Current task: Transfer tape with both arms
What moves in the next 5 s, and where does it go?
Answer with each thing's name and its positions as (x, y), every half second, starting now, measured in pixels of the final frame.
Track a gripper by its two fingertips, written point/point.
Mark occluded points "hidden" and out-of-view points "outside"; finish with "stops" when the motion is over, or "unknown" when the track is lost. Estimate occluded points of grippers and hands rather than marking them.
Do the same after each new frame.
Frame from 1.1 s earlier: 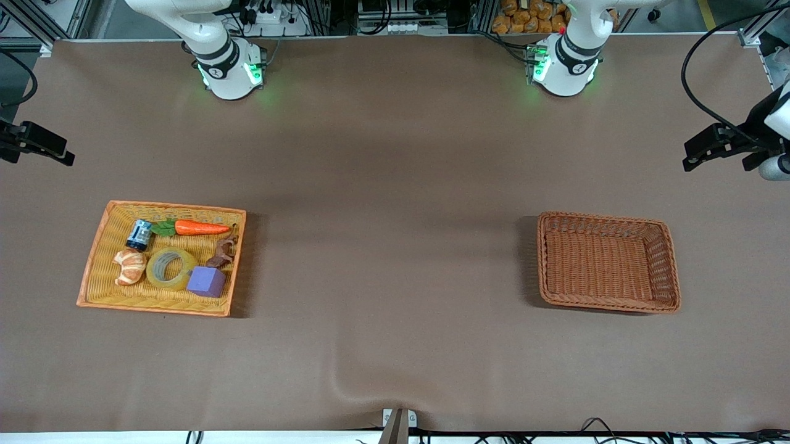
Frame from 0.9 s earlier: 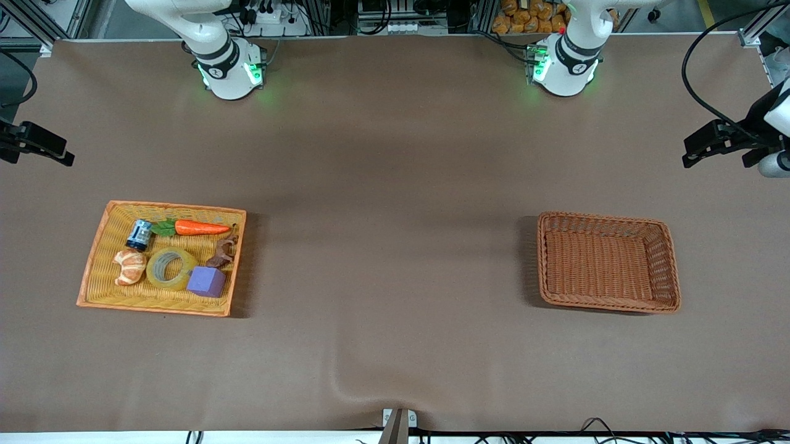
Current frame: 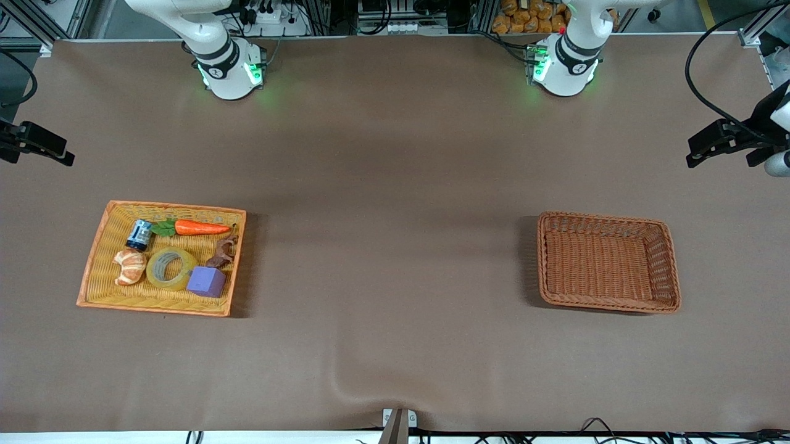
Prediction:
yellow tape roll: (172, 268) (172, 268) (172, 268) (172, 268) (172, 268) (172, 268) (164, 263) (199, 257) (331, 247) (389, 238) (389, 238)
robot's left gripper: (691, 164)/(746, 162) (689, 163)/(743, 162) (688, 163)/(742, 162) (688, 164)/(741, 163) (683, 166)/(736, 165) (674, 170)/(726, 170) (671, 178)/(723, 179) (662, 192)/(713, 192) (637, 211)/(682, 212) (598, 227)/(641, 224) (557, 243)/(596, 239)
robot's right gripper: (20, 159)/(71, 161) (22, 160)/(73, 163) (85, 201)/(131, 197) (159, 258)/(196, 247) (164, 274)/(193, 253) (177, 265)/(194, 254) (183, 254)/(189, 249) (194, 243)/(202, 238) (362, 233)/(371, 230) (403, 236)/(412, 234) (349, 242)/(385, 237)

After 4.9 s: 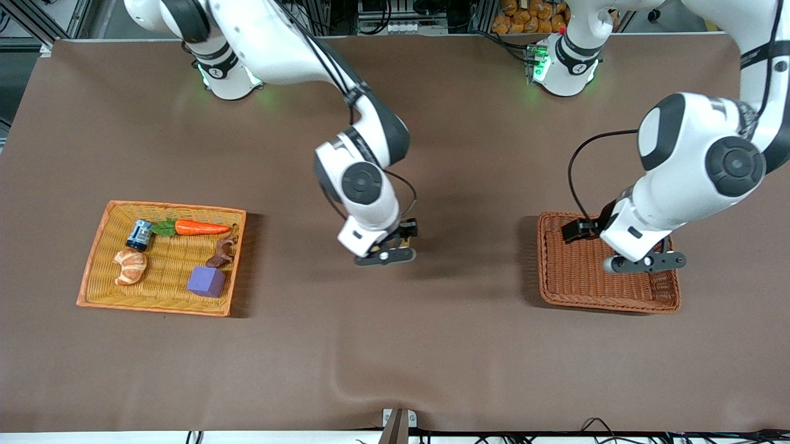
yellow tape roll: (389, 238) (389, 238) (389, 238) (389, 239) (392, 241) (413, 254) (521, 252) (591, 250) stops
robot's left gripper: (568, 240)/(609, 237) (500, 247)/(539, 241) (417, 225)/(451, 216) (393, 240)/(425, 229) (391, 235)/(415, 228) (407, 245)/(414, 242) (546, 256)/(555, 253) (612, 245)/(620, 244) (614, 260)/(627, 258) (645, 214)/(691, 209) (669, 154)/(723, 149)
robot's right gripper: (377, 242)/(404, 238) (246, 237)/(290, 229) (100, 201)/(148, 190) (24, 166)/(77, 158) outside/(55, 151) (18, 157)/(70, 157) (25, 156)/(75, 156) (24, 159)/(74, 159) (24, 164)/(74, 163) stops

